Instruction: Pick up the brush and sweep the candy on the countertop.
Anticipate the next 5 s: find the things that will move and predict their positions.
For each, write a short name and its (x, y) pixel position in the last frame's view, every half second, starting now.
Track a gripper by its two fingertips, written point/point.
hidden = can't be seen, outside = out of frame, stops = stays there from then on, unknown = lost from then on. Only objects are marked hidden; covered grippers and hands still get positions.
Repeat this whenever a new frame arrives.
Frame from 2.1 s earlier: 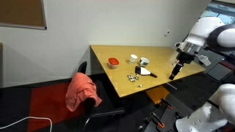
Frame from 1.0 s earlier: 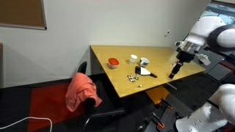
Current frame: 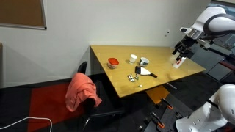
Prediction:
gripper: (173, 54)/(176, 60) (173, 54)/(177, 60) (173, 54)/(176, 59) (169, 54)/(171, 59) (166, 57)/(168, 62) (166, 59)/(168, 63) (164, 57)/(165, 62) (161, 59)/(162, 64) (160, 63)/(160, 67) (158, 66)/(159, 69) (157, 66)/(157, 70)

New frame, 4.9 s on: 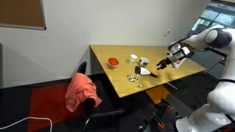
white and black hand brush: (145, 72) (145, 72) (145, 72) (145, 72) (145, 72) (145, 72) (144, 72) (144, 70) (143, 68) (140, 67) (135, 69)
gripper: (157, 66)/(158, 70) (156, 68)/(156, 72) (155, 70)/(156, 74) (154, 71)/(155, 75) (153, 72)/(154, 77) (152, 74)/(153, 77) (152, 74)/(153, 76) (153, 71)/(153, 73) (152, 69)/(152, 71) (150, 67)/(150, 69) (144, 67)/(145, 69)

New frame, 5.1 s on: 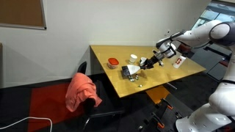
white and black hand brush: (133, 69) (135, 73) (136, 76) (140, 75) (144, 75) (147, 75) (150, 74) (146, 72) (142, 69) (136, 68) (133, 68)
pile of foil-wrapped candy: (133, 78) hidden hidden hidden hidden hidden hidden hidden (144, 76) stops
gripper: (143, 67)/(144, 69) (141, 70)/(143, 72) (145, 72)/(146, 74) (149, 72)/(150, 74) (152, 71)/(154, 74) (156, 72)/(157, 74) (159, 72)/(160, 75) (156, 71)/(157, 73) (151, 68)/(152, 70) (144, 65)/(145, 68) (141, 67)/(142, 69)

